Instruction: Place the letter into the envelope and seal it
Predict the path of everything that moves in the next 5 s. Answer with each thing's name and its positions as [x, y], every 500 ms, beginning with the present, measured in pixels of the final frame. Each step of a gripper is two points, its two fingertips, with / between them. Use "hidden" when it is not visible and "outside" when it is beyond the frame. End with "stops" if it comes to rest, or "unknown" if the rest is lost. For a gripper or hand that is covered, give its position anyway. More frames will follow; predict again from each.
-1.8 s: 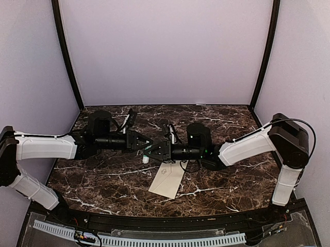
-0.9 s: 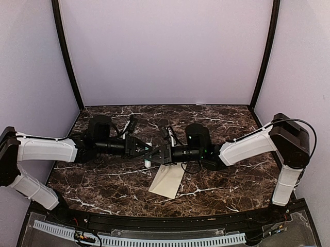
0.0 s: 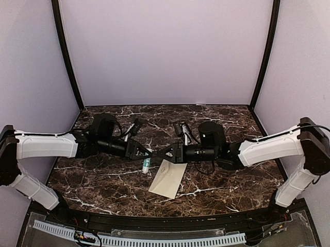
green and white glue stick: [147, 161] [143, 180] [146, 187] [150, 190] stops
robot's left gripper: [149, 156]/[152, 156] [147, 176]/[149, 176] [149, 185]/[152, 185] [152, 188]/[155, 188] stops
robot's right gripper: [158, 154]/[162, 154] [160, 165]/[163, 165] [163, 170]/[165, 171] [164, 172]/[167, 173] [164, 174]/[166, 174] [164, 175]/[166, 176] [166, 172]/[168, 173] [166, 168]/[168, 169] [165, 172]/[167, 173] [163, 175]/[165, 176] [165, 168]/[166, 169]

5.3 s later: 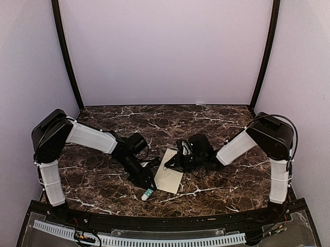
green and white glue stick: [149, 192] [155, 184] [154, 187] [153, 192] stops
cream envelope: [170, 171] [169, 173] [167, 178] [168, 179] stops
robot's left gripper: [152, 190]/[155, 190] [157, 182]/[160, 182] [156, 185]/[159, 185] [155, 191]/[158, 190] stops
robot's right gripper: [166, 165]/[168, 166] [164, 168]/[166, 169] [161, 174]/[163, 175] [161, 173]/[164, 175] [163, 174]/[165, 175] [164, 179]/[165, 179] [164, 176]/[165, 176] [163, 171]/[164, 171] [165, 178]/[166, 178] [165, 180]/[166, 180] [168, 177]/[169, 177]

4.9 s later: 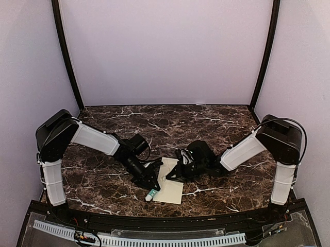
robot's right gripper: [167, 177]/[168, 177] [167, 178]/[168, 179] [166, 182]/[167, 182] [170, 178]/[171, 179] [165, 185]/[166, 185] [166, 182]/[167, 182] [169, 172]/[170, 172] [169, 182]/[170, 182] [169, 183]/[170, 183] [172, 180]/[173, 180] [168, 186]/[169, 186]

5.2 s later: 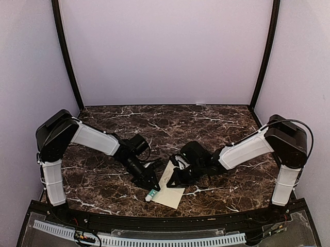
green and white glue stick: [153, 192] [153, 192] [153, 192] [152, 190] [151, 179] [150, 168] [148, 158] [147, 149] [146, 143] [145, 145] [147, 147]
robot's left gripper: [156, 191]/[159, 190] [156, 191]/[159, 190] [155, 191]/[159, 190] [155, 191]/[159, 190] [155, 191]/[159, 190] [160, 181]/[164, 180] [150, 156]/[153, 155] [149, 143]/[151, 141] [147, 135]/[149, 135] [149, 141]/[150, 142] [152, 143]/[153, 145]
robot's right gripper: [168, 185]/[169, 185] [172, 175]/[173, 175] [166, 185]/[167, 185] [168, 181]/[169, 181] [174, 175]/[175, 175] [182, 150]/[184, 151] [188, 147]/[192, 148] [167, 150]/[176, 150] [158, 142]/[165, 141] [152, 137]/[158, 136] [149, 136]/[154, 136]

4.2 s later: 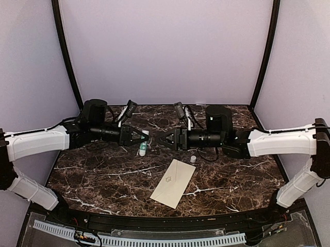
green and white glue stick: [144, 144] [146, 146] [148, 149] [149, 142] [150, 140] [149, 138] [149, 138] [149, 137] [147, 136] [147, 139] [148, 142]
robot's left gripper: [146, 137]/[148, 138] [151, 142]/[152, 145] [152, 142]/[153, 145] [149, 131]/[152, 131] [152, 132]/[153, 132] [151, 132]/[153, 132] [150, 137]/[152, 136] [151, 136]/[152, 136] [147, 134]/[148, 134] [149, 138]/[150, 139] [149, 139]/[151, 141]
robot's right gripper: [156, 139]/[162, 138] [150, 137]/[155, 137] [147, 135]/[152, 135] [153, 143]/[160, 142] [148, 144]/[152, 143] [147, 144]/[149, 144] [147, 143]/[149, 143] [146, 143]/[150, 142] [155, 131]/[162, 129] [141, 130]/[147, 130] [142, 130]/[147, 129]

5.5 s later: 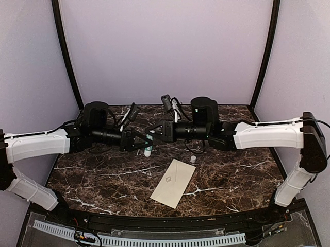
green and white glue stick: [149, 144] [149, 144] [150, 143] [151, 141] [152, 138] [152, 139] [152, 140] [152, 140] [150, 140] [145, 141] [145, 142]
robot's left gripper: [150, 141]/[151, 143] [152, 142]/[151, 144] [148, 140]/[152, 142] [153, 141]/[155, 142] [155, 137]/[154, 139] [156, 137]/[154, 139] [156, 138]/[154, 139] [156, 139]/[155, 140] [150, 136]/[152, 137] [143, 137]/[147, 139] [148, 140]/[149, 142]
robot's right gripper: [146, 131]/[149, 130] [146, 132]/[147, 131] [145, 131]/[149, 132] [155, 120]/[162, 121] [154, 122]/[155, 120] [152, 129]/[150, 127] [151, 129]/[150, 128] [151, 129]/[150, 128] [148, 128]/[150, 128] [142, 131]/[145, 131] [144, 131]/[145, 131]

